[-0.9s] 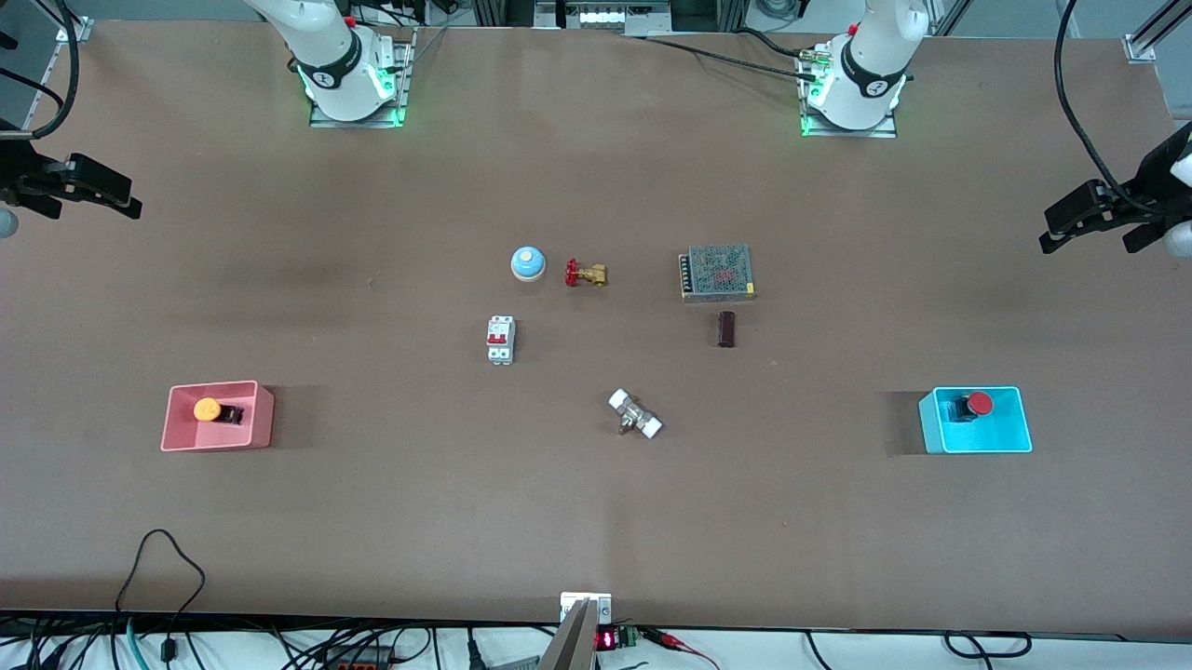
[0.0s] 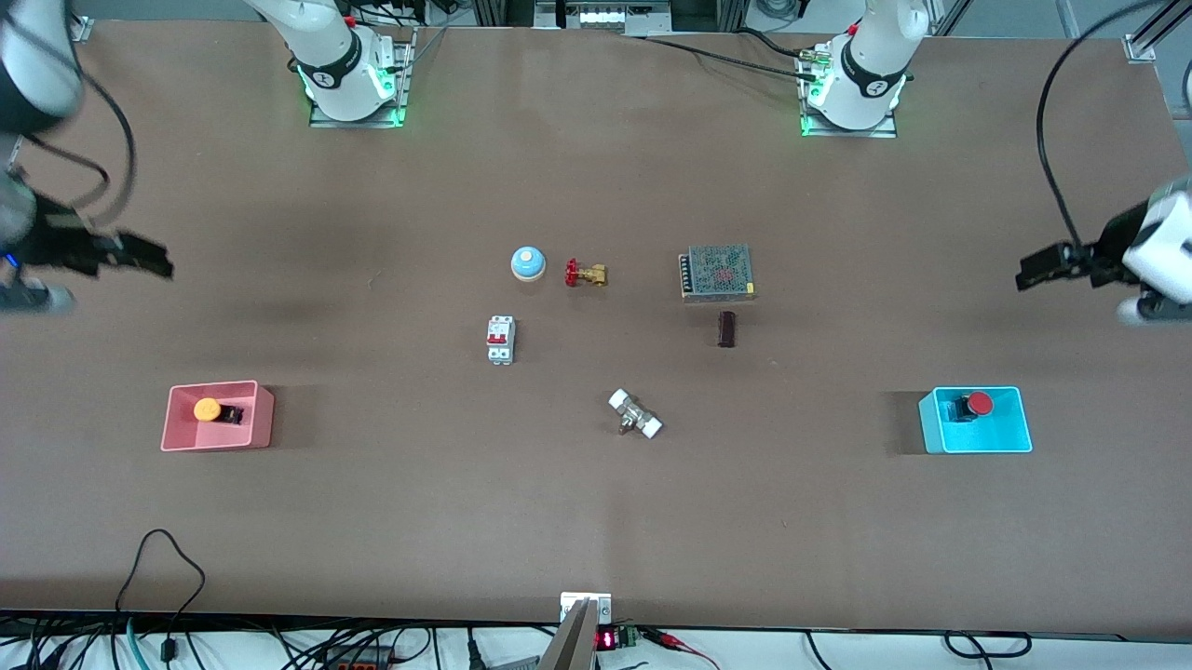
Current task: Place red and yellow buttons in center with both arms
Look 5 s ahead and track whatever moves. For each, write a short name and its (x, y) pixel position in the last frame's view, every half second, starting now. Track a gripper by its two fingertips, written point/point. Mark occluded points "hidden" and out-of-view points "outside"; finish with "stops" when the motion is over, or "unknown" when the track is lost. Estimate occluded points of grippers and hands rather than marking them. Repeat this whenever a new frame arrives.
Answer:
yellow push button: (218, 411) (218, 411) (218, 411) (218, 411) (218, 411) (218, 411) (216, 412) (204, 414) (286, 405) (390, 390) (421, 382)
red push button: (974, 406) (974, 406) (974, 406) (974, 406) (977, 410) (980, 415) (982, 417) (959, 401) (875, 388) (805, 383) (792, 377)
robot's left gripper: (1020, 284)/(1088, 282) (1012, 346)/(1072, 341) (978, 383)/(1032, 379) (963, 399)/(1014, 395) (961, 400)/(1003, 398) (965, 402)/(990, 400) (976, 413)/(1000, 412) (955, 393)/(980, 392) (869, 379)/(893, 377) (790, 375)/(812, 371) (768, 369)/(795, 363)
robot's right gripper: (98, 271)/(166, 272) (145, 362)/(206, 364) (156, 405)/(212, 406) (176, 414)/(230, 414) (177, 413)/(232, 412) (190, 413)/(225, 412) (195, 416)/(219, 415) (176, 415)/(202, 412) (263, 407)/(289, 402) (376, 389)/(400, 385) (420, 387)/(443, 385)

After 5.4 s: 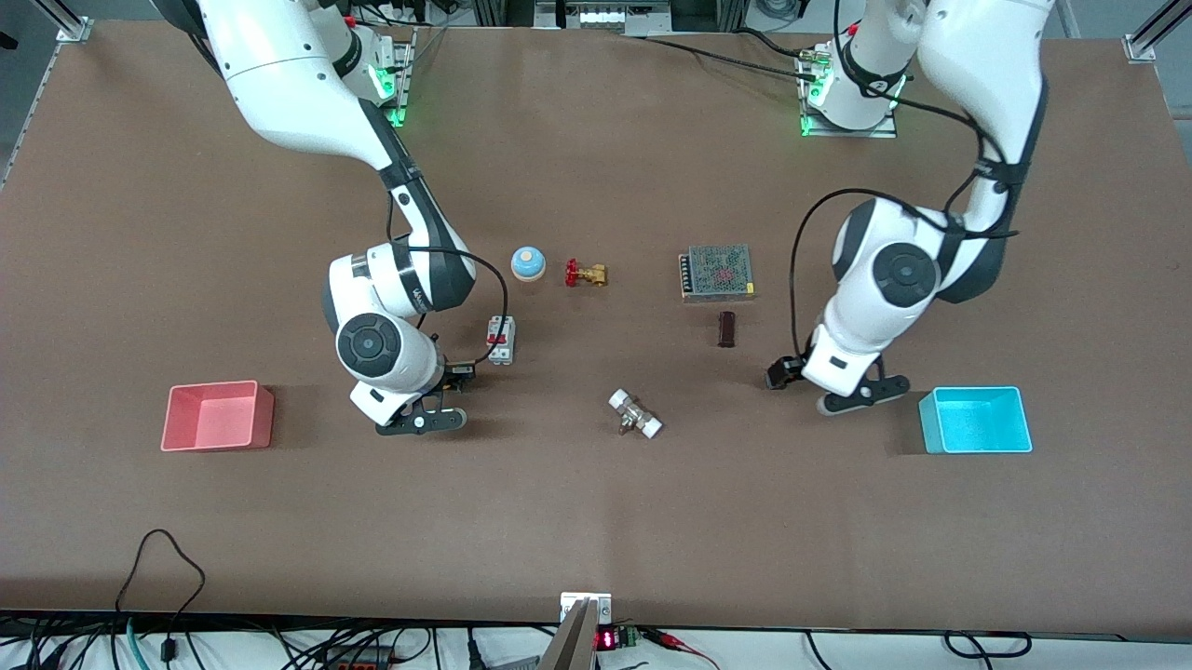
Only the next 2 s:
robot's left gripper: (781, 383)/(831, 370) (870, 374)/(924, 361) (951, 331)/(1012, 324) (994, 284)/(1061, 280) (1003, 271)/(1074, 268)
robot's right gripper: (430, 382)/(453, 380) (413, 386)/(463, 385) (333, 359)/(394, 363) (207, 326)/(273, 337) (70, 290)/(142, 298)

